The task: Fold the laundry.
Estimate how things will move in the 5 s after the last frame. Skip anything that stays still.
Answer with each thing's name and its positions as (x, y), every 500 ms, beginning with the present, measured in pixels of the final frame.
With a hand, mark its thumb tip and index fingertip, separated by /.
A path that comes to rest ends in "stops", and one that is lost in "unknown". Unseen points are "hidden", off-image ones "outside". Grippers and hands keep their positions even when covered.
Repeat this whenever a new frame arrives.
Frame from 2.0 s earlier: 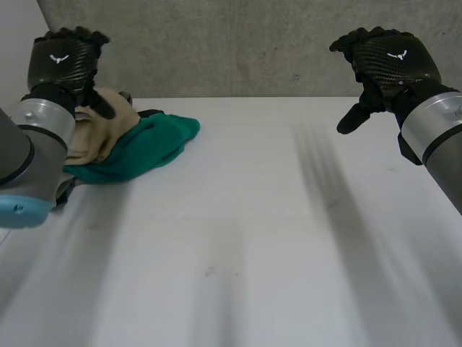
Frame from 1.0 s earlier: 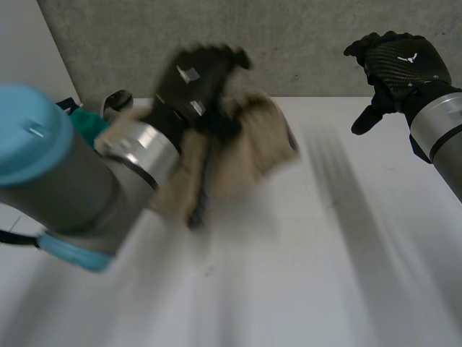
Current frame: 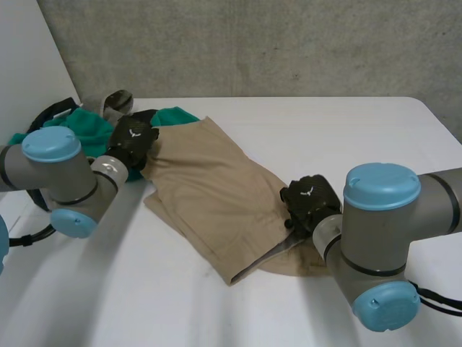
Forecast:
tan shorts: (230, 202) (303, 177) (290, 191) (286, 191) (281, 200) (278, 205) (282, 179) (293, 92) (284, 171) (289, 201) (292, 55)
left robot hand: (148, 160)/(157, 135) (172, 155)/(182, 137) (191, 154)/(198, 140) (194, 150)/(197, 137) (191, 211)/(203, 186) (197, 243)/(215, 202) (191, 210)/(204, 186) (170, 34)/(177, 26) (184, 186)/(200, 156) (163, 293)/(192, 259) outside
right robot hand: (289, 225)/(284, 198) (373, 136)/(359, 108) (339, 229)/(324, 174) (337, 221)/(327, 187) (357, 223)/(336, 191) (355, 216)/(336, 187) (360, 174)/(344, 149) (375, 37)/(367, 24) (355, 175)/(334, 142) (378, 237)/(347, 204) (377, 54)/(367, 35)

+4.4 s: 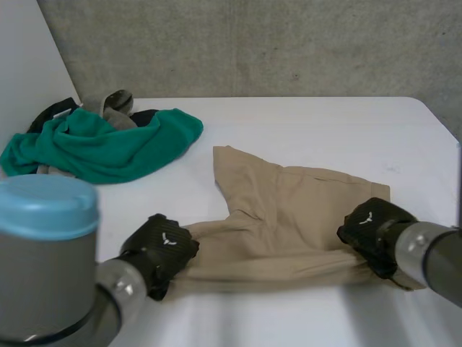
tan shorts: (289, 230) (291, 84) (276, 112) (270, 211) (273, 234) (273, 233) (271, 233) stops
left robot hand: (163, 293)/(192, 259) outside (189, 233)/(205, 211) (180, 281)/(208, 246) (210, 225)/(250, 177) (245, 203)/(278, 171) (218, 201)/(238, 172) (214, 195)/(238, 162) (211, 192)/(237, 154) (195, 190)/(217, 151) (198, 195)/(219, 163)
right robot hand: (378, 273)/(343, 238) (377, 90)/(363, 69) (353, 131)/(341, 109) (364, 269)/(332, 235) (376, 301)/(337, 263) (373, 297)/(335, 259) stops

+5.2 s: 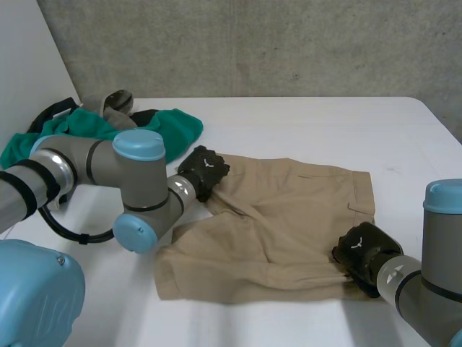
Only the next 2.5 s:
tan shorts: (269, 233) (258, 233) (258, 233) (259, 234) stops
left robot hand: (205, 198)/(227, 171) (178, 218)/(189, 192) (184, 235)/(208, 189) (183, 265)/(210, 216) (180, 298)/(208, 250) (178, 325)/(206, 278)

